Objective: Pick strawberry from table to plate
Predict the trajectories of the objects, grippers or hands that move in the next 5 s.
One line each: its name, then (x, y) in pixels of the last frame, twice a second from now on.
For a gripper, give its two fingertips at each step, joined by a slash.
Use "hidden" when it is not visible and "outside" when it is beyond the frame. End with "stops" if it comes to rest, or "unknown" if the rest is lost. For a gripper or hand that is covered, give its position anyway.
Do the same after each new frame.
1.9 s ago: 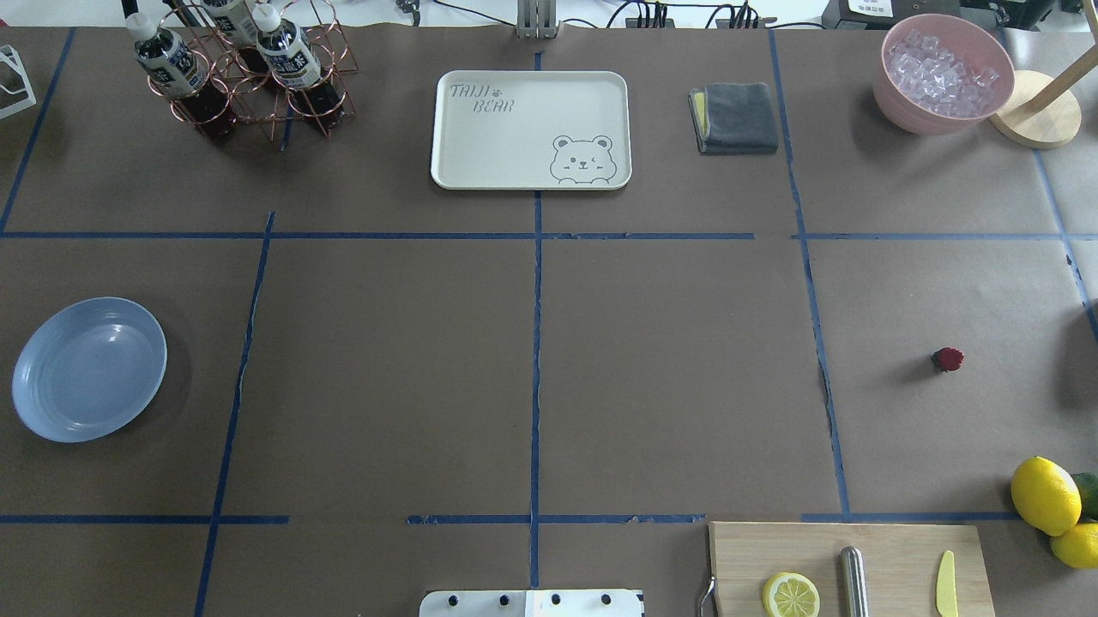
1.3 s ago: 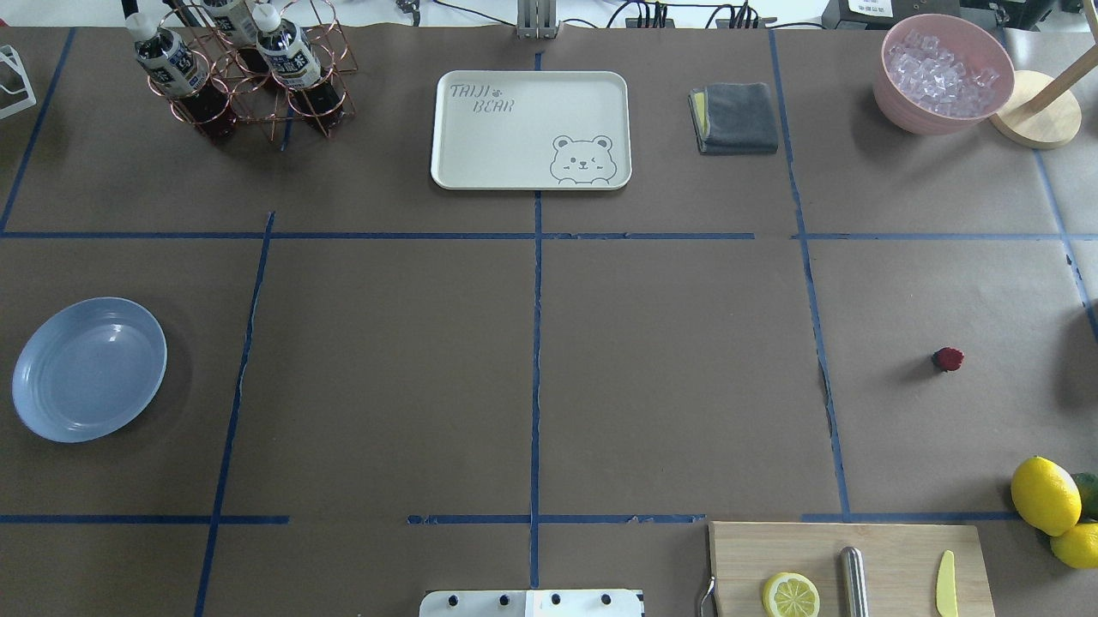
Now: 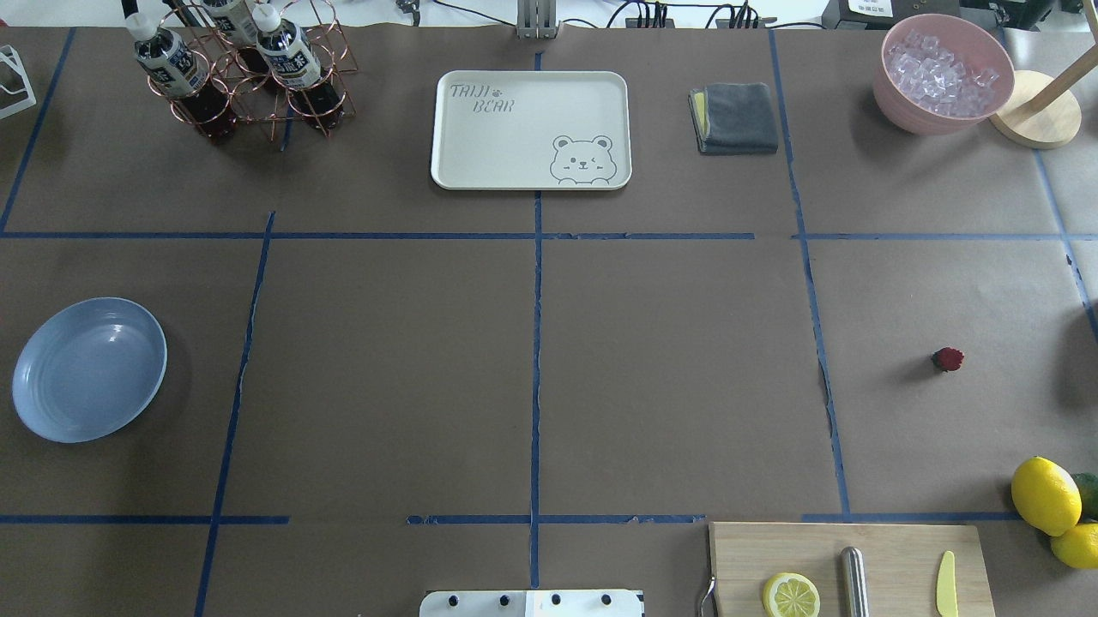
blue plate: (89, 368) (89, 368) (92, 372) (98, 377) (116, 378) (210, 358) (360, 342) (489, 353) (540, 361) stops
robot's left gripper: outside outside/(27, 338) (11, 332)/(50, 355) (36, 348)/(64, 367) (67, 361)/(73, 364) (122, 336)/(124, 337) (273, 337)/(275, 337) (431, 368)/(434, 367) (470, 372)/(473, 371) stops

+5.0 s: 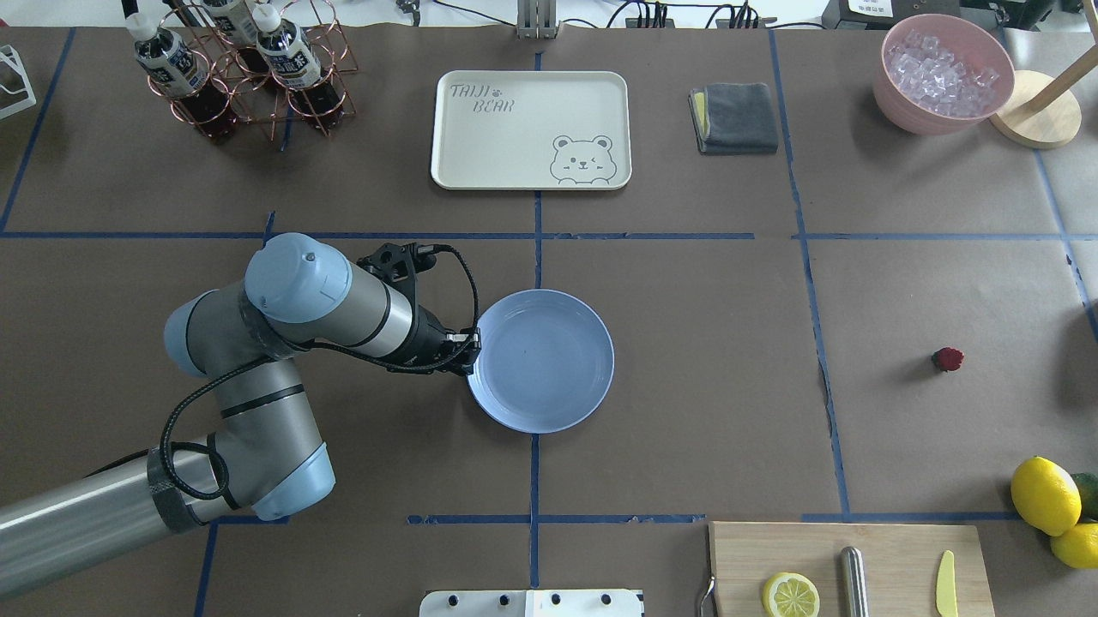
red strawberry: (947, 360) (947, 360) (947, 360) (947, 360) (947, 360) (927, 357) (866, 346) (804, 336) (678, 336) (555, 341) (546, 350)
robot's left gripper: (466, 370)/(472, 369) (460, 367)/(481, 362) (451, 359)/(492, 350) (441, 357)/(497, 344) (431, 361)/(490, 343) (430, 360)/(489, 341) (431, 360)/(490, 340) (434, 364)/(492, 339) (433, 361)/(491, 335) stops
robot's right gripper: outside outside (1066, 326)/outside (953, 356)/(1014, 353) (911, 358)/(971, 356) (919, 355)/(967, 353) (932, 358)/(953, 357) (832, 327)/(854, 331) (638, 330)/(659, 340) (540, 332)/(559, 344) (527, 349)/(546, 360)

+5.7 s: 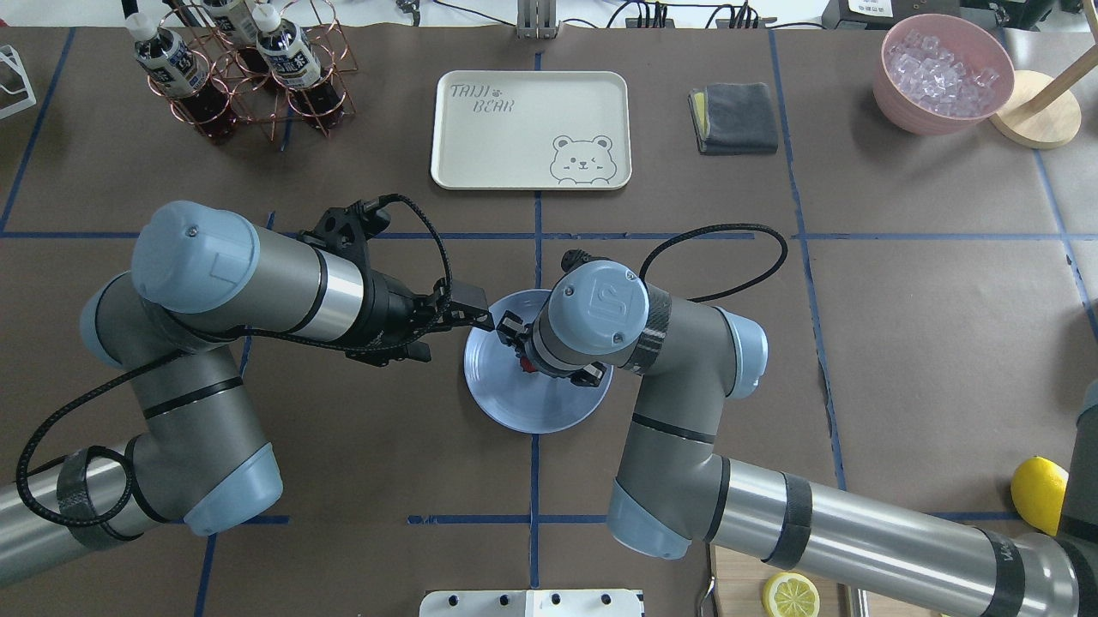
robot's left gripper: (432, 352)/(490, 324) (429, 346)/(486, 318) (371, 331)/(428, 309) (235, 301)/(292, 306) (28, 259)/(82, 292) outside outside outside outside stops
robot's right gripper: (522, 353)/(553, 371) (514, 340)/(567, 370) (650, 318)/(711, 347) (900, 324)/(969, 330) outside outside outside outside outside stops

